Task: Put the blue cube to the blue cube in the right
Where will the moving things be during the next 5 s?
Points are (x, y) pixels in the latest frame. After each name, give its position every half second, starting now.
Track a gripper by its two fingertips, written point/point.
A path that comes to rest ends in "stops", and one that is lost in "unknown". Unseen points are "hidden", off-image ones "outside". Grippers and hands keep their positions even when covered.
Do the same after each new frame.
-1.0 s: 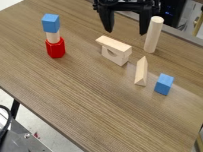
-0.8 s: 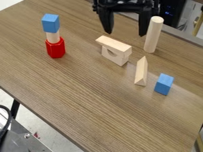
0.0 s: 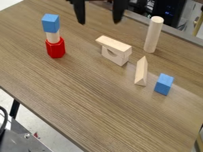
blue cube: (51, 23) (51, 23) (51, 23) (51, 23) (51, 23) (51, 23) (51, 23) (51, 23) (51, 23) (72, 15) (94, 6)
black robot gripper: (83, 24)/(116, 23) (65, 31)/(94, 25) (56, 36)/(78, 24) (61, 33)/(79, 20) (61, 29)/(76, 15) (55, 30)/(67, 15) (53, 31)/(64, 17) (51, 32)/(61, 19) (49, 33)/(59, 21) (69, 22)/(80, 13) (88, 11)/(101, 5)

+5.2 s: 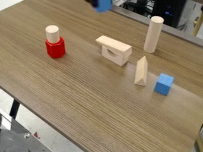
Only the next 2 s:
blue cube: (103, 3) (146, 38) (171, 63) (168, 73) (168, 74)
black robot gripper: (95, 7)/(109, 1) (137, 39)/(154, 41) (161, 62)/(179, 69) (158, 71)/(175, 80) (158, 74)/(175, 82)

